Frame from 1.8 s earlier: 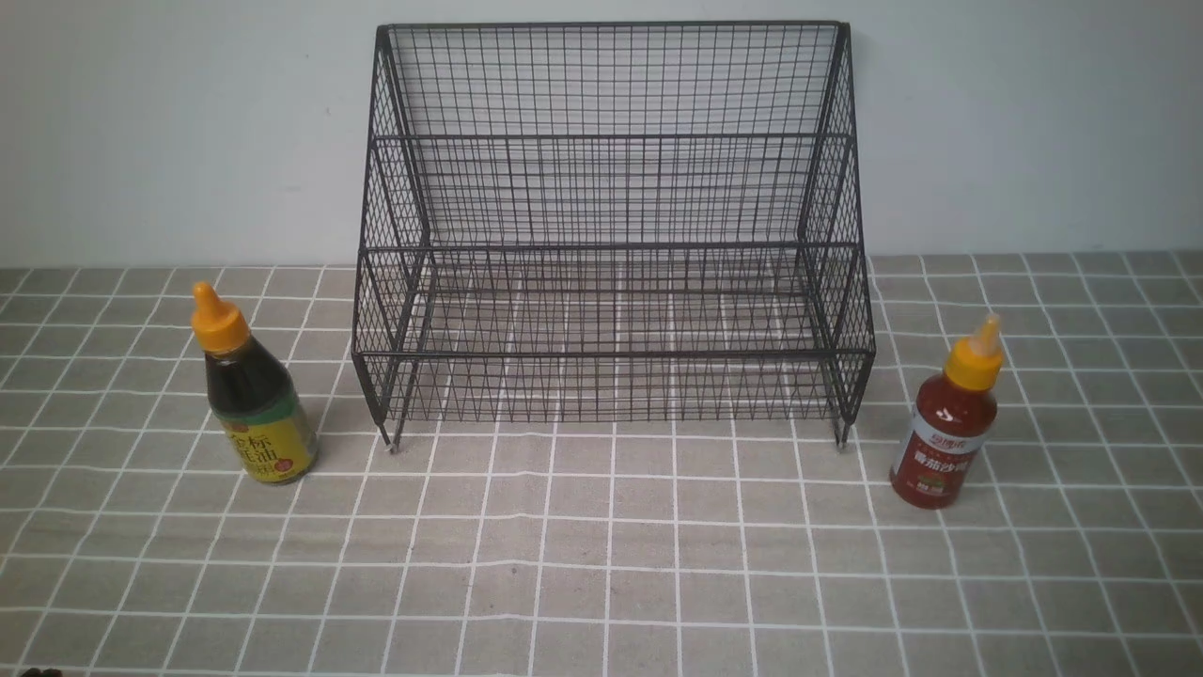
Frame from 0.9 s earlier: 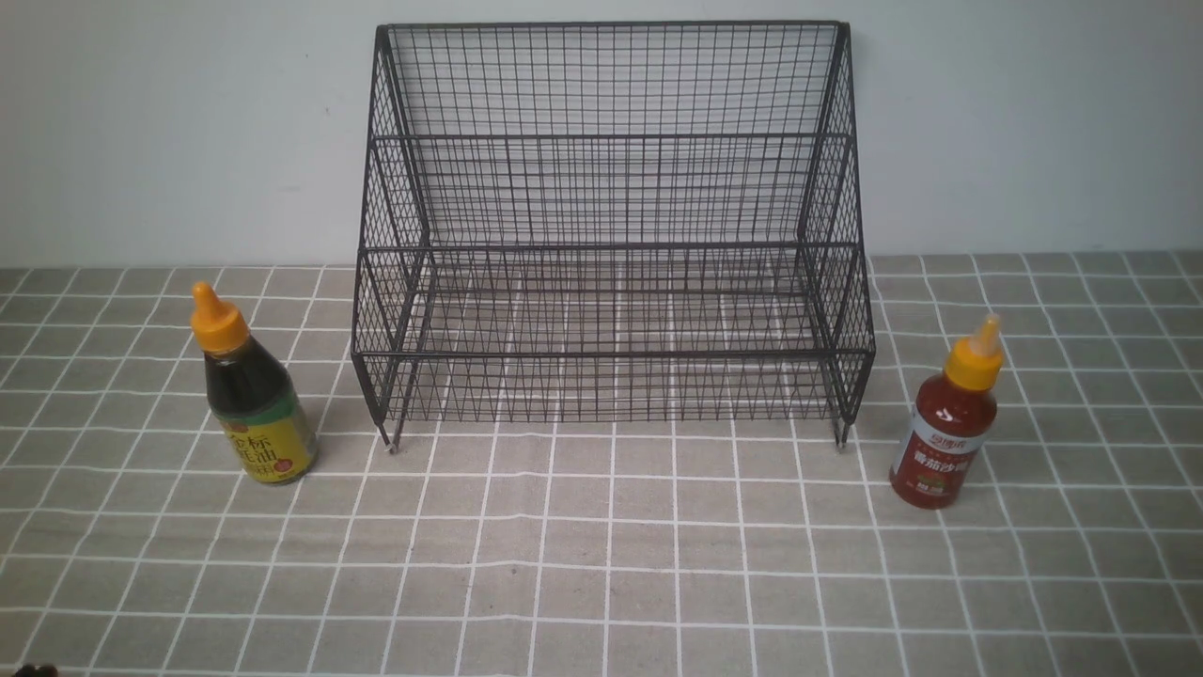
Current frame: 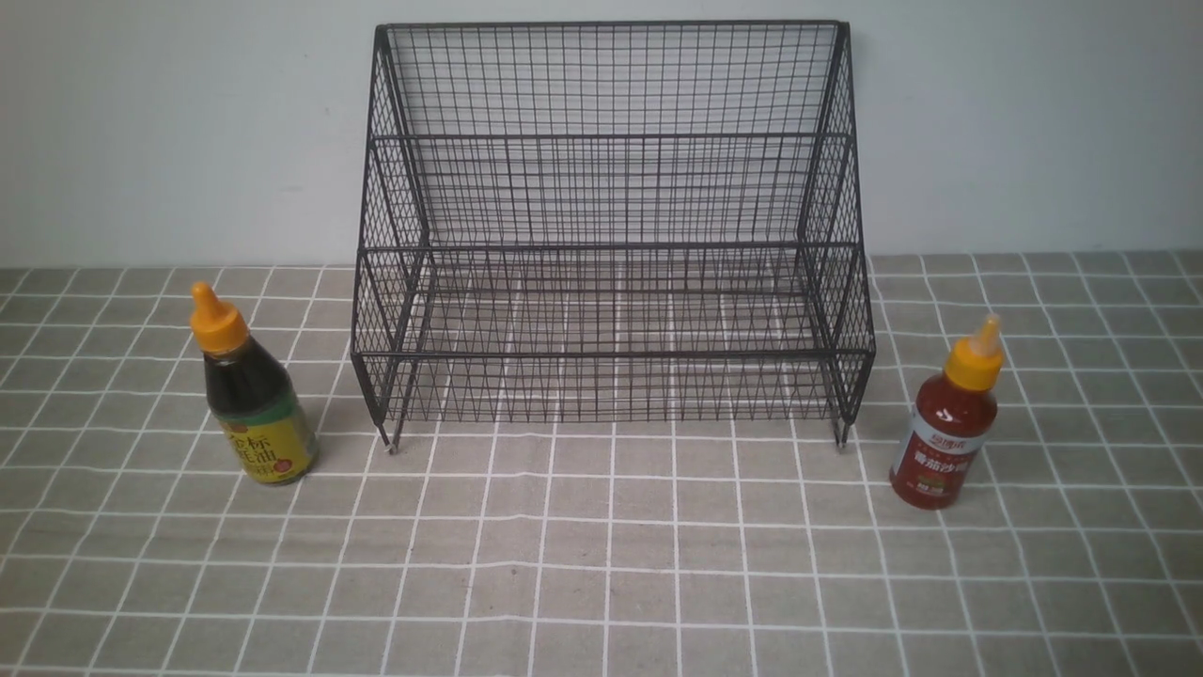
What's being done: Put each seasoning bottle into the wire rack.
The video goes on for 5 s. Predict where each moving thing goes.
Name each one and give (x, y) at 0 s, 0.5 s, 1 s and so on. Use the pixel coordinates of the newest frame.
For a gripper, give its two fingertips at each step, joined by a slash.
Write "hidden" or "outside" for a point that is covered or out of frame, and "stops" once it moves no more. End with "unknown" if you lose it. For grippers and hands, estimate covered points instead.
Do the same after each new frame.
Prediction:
dark sauce bottle with yellow label: (252, 395) (252, 395) (252, 395) (252, 395) (282, 322) (320, 230) (382, 194) (450, 268) (458, 308) stops
robot's left gripper: outside outside (53, 230)/(69, 230) (114, 249)/(208, 259) (172, 306)/(221, 311) (126, 173)/(181, 179) (341, 23)/(395, 36) (415, 121)/(459, 132) (423, 199)/(473, 213) (377, 62)/(447, 79) outside
robot's right gripper: outside outside outside outside outside outside outside outside outside outside (1185, 315)/outside

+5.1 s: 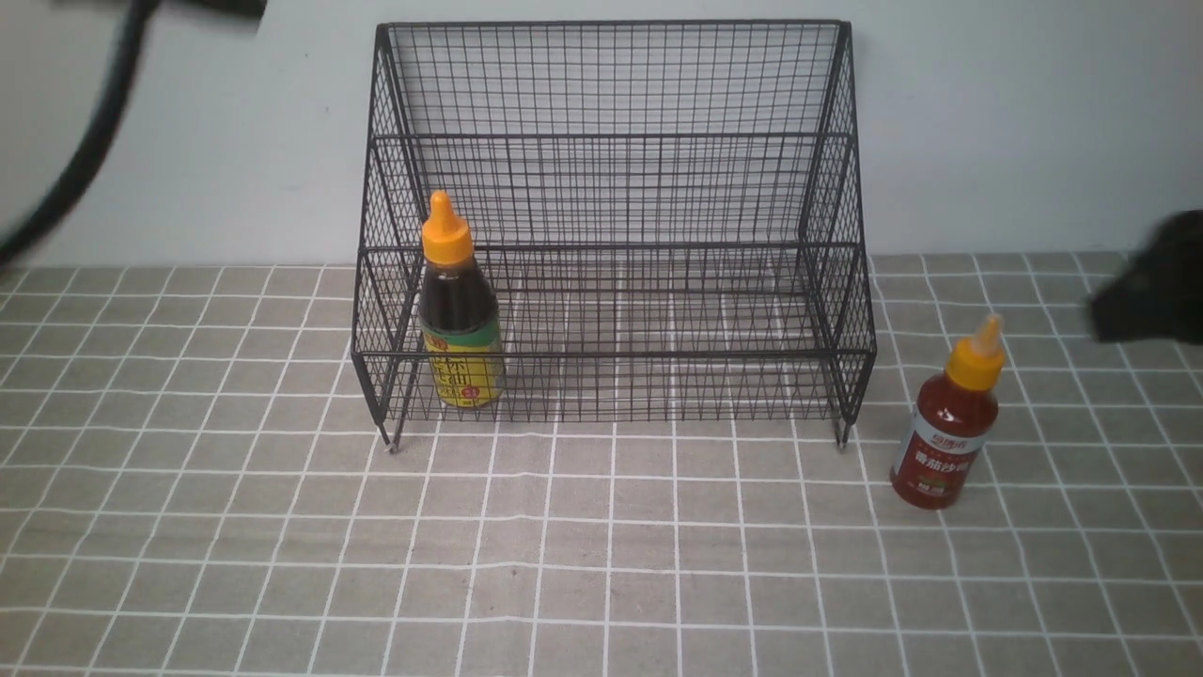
red ketchup bottle: (949, 423) (949, 423) (981, 380) (889, 214) (784, 259) (772, 302) (767, 320) stops
robot's right gripper: (1117, 317)/(1183, 308) (934, 366)/(1016, 350) (967, 339)/(1010, 329) (899, 150)/(943, 138) (771, 219)/(808, 203) (741, 269)/(792, 239) outside outside outside outside outside

